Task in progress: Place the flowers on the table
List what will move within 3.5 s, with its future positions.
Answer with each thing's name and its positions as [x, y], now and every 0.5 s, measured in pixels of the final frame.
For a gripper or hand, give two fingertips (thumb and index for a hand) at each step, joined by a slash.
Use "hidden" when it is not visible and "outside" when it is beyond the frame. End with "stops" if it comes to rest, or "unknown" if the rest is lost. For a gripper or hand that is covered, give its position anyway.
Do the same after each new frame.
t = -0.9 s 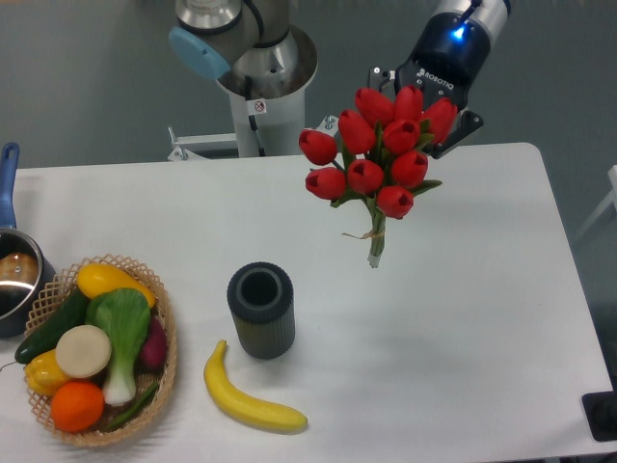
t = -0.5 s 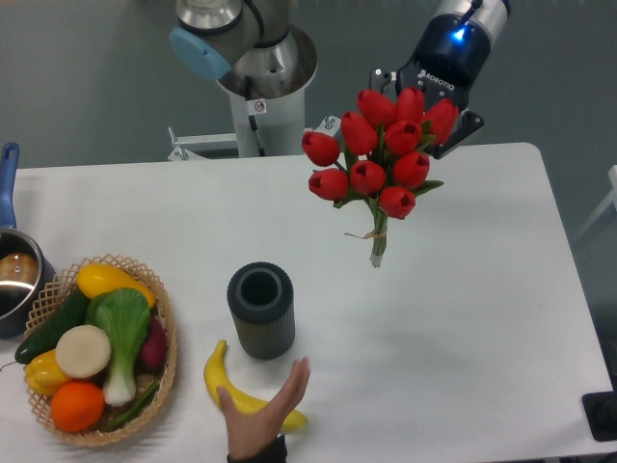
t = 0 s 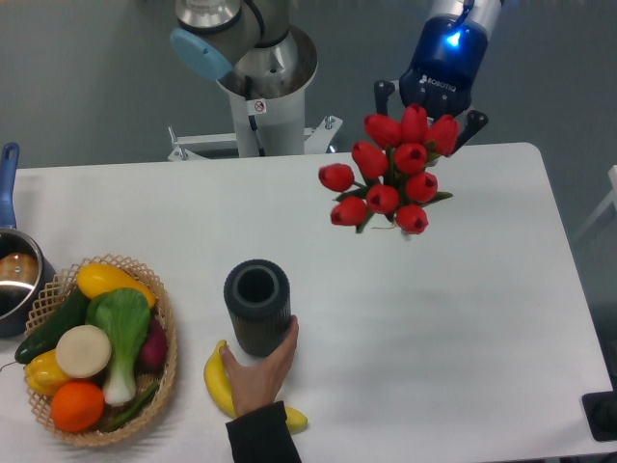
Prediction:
red tulip bouquet: [391, 174] [434, 192] [444, 233] [442, 268] [440, 302] [445, 308] stops
dark ribbed cylindrical vase: [258, 307] [249, 324] [247, 330] stops
human hand: [223, 348]/[294, 317] [225, 354]/[285, 325] [204, 420]/[250, 397] outside outside outside outside outside
gripper: [418, 185]/[391, 176] [458, 176]/[433, 174] [463, 219]/[441, 216] [473, 256]/[452, 252] [459, 282]/[439, 277] [495, 284]/[443, 272] [579, 241]/[517, 237] [614, 182]/[550, 171]

